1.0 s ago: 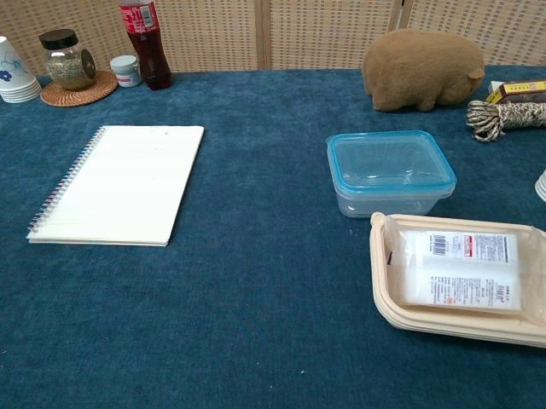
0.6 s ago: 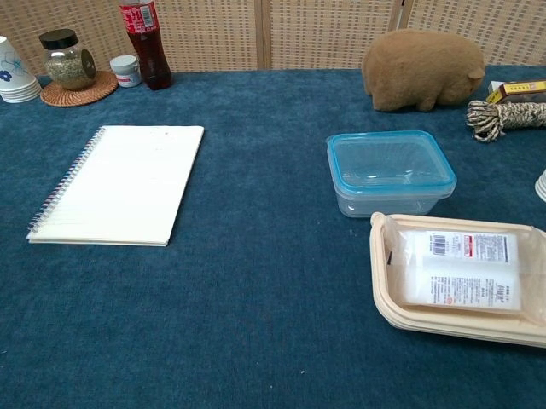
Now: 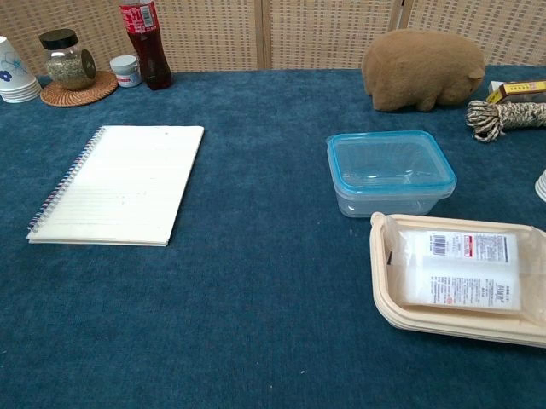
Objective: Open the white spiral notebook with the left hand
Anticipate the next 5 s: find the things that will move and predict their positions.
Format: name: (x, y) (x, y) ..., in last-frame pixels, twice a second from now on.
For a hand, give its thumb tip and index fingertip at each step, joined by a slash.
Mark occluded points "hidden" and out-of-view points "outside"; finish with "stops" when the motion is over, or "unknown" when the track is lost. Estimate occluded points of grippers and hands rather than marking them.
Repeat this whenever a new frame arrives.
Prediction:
white spiral notebook: (122, 185) (122, 185) (122, 185) (122, 185) (119, 181) (109, 174) (101, 165) (81, 155) (78, 165) stops
left robot hand: outside (113, 226)/(160, 147) (165, 244)/(206, 174) (177, 247)/(214, 183) (176, 240)/(208, 171) (145, 204)/(170, 133) (88, 150)/(94, 75) outside outside outside outside

